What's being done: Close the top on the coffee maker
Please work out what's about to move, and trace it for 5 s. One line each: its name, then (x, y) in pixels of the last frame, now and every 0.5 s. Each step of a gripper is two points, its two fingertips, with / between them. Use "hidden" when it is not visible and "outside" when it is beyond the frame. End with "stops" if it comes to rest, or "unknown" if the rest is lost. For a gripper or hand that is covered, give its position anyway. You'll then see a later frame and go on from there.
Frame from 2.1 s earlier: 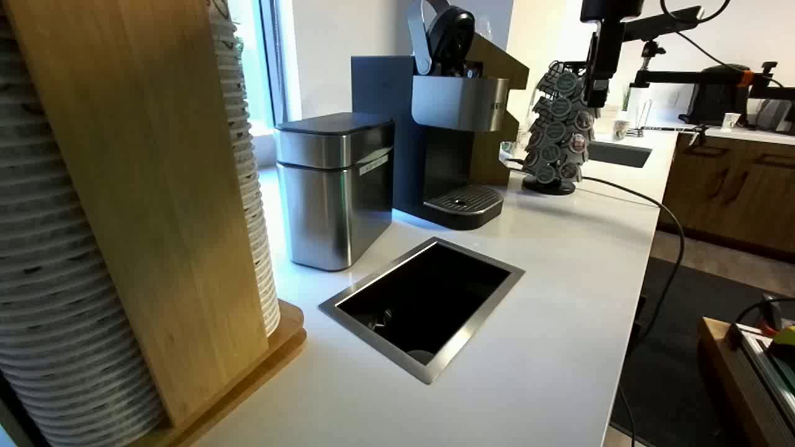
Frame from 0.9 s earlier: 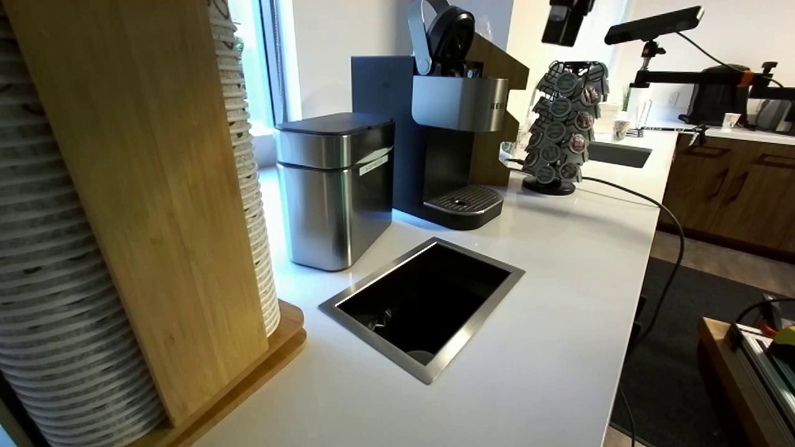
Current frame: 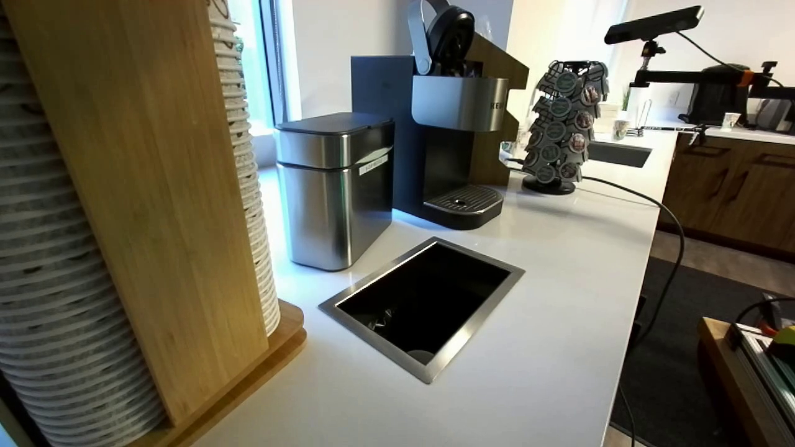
coffee maker lid with silver handle: (443, 35) (443, 35) (443, 35) (443, 35) (443, 35) (443, 35) (446, 35) (453, 36) (458, 37) stops

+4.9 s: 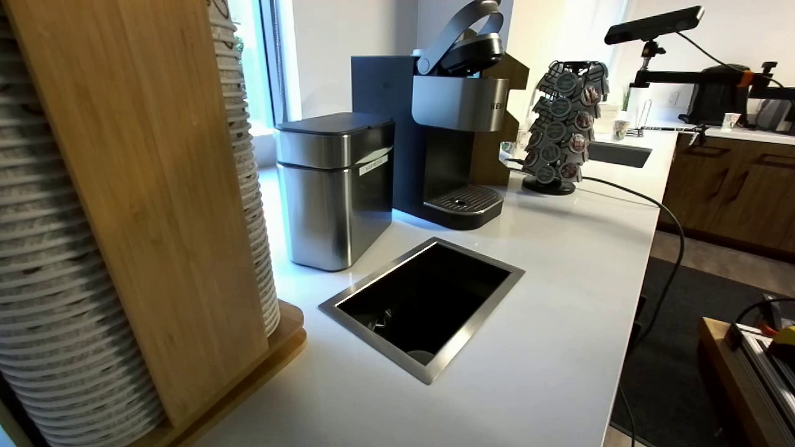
coffee maker lid with silver handle: (465, 41) (448, 35) (444, 35) (443, 35) (443, 35) (443, 35) (443, 35) (444, 35) (445, 35) (453, 36) (459, 38)

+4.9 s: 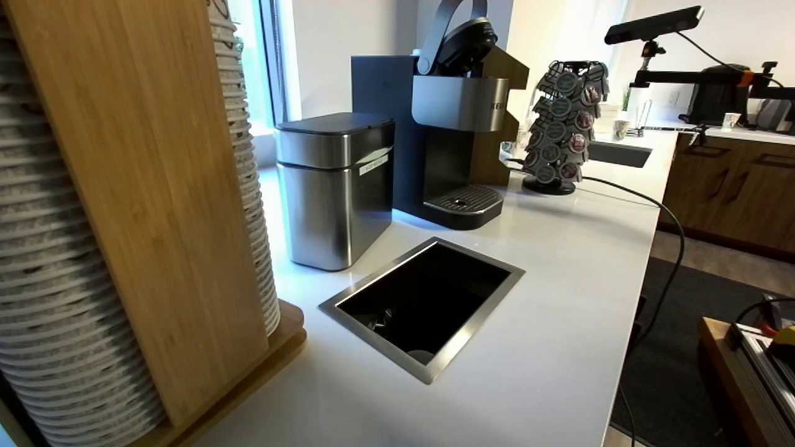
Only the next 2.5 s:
coffee maker lid with silver handle: (458, 37) (465, 42) (467, 48) (467, 54) (465, 66) (465, 66)
black robot gripper: outside outside (517, 24)/(506, 4) (521, 39)/(509, 17) (518, 51)/(506, 29) outside

